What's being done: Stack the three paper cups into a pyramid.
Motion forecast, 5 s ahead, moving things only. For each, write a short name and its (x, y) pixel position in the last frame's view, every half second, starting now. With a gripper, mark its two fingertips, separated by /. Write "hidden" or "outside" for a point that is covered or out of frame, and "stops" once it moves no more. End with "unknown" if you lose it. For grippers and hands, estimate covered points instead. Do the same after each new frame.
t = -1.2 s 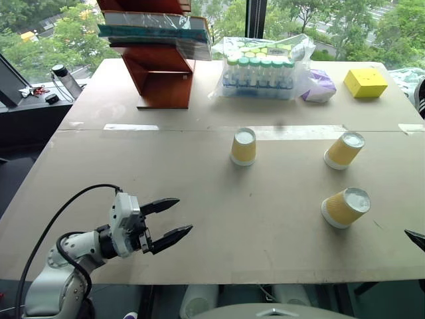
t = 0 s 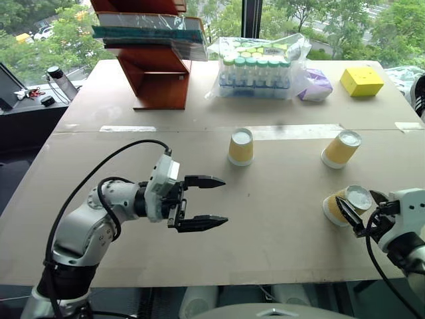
yellow paper cup: (347, 206) (308, 193) (259, 177) (263, 185) (266, 190) stops
yellow paper cup: (241, 147) (241, 147) (241, 147) (241, 147) (241, 147) (243, 147) (245, 146) (248, 146) (239, 159) (233, 180) (240, 186)
left gripper: (226, 183)/(228, 219) (207, 186)/(212, 219) (186, 191)/(193, 221) (185, 193)/(193, 224) (186, 191)/(194, 221) (201, 178)/(209, 204) (225, 159)/(231, 178) (249, 139)/(254, 152) (244, 146)/(248, 161) (238, 166)/(240, 186) (245, 170)/(247, 190)
right gripper: (335, 195)/(367, 189) (295, 188)/(320, 175) (247, 180)/(266, 159) (252, 188)/(270, 166) (254, 197)/(273, 172) (267, 204)/(290, 175) (290, 210)/(317, 178) (313, 216)/(344, 182) (313, 216)/(345, 182) (307, 216)/(337, 182) (309, 212)/(338, 180)

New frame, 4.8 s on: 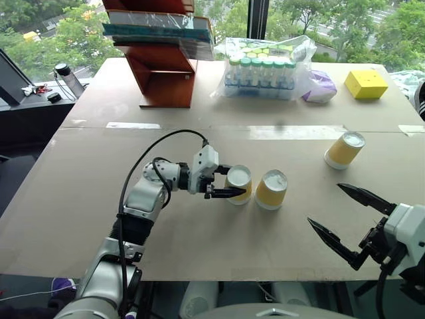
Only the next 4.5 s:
yellow paper cup: (341, 150) (341, 149) (340, 147) (339, 146) (312, 152) (279, 159) (256, 165) (254, 169) stops
left gripper: (244, 171)/(246, 191) (238, 165)/(241, 188) (226, 156)/(232, 183) (214, 148)/(222, 179) (207, 151)/(214, 181) (198, 155)/(204, 184) (189, 161)/(195, 189) (188, 163)/(193, 193) (184, 153)/(187, 181) (160, 165)/(169, 184)
right gripper: (307, 217)/(337, 184) (314, 194)/(340, 169) (323, 166)/(344, 149) (331, 137)/(348, 130) (303, 146)/(320, 134) (268, 158)/(285, 137) (244, 166)/(262, 140) (246, 175)/(260, 140) (292, 177)/(310, 142) (349, 223)/(369, 192)

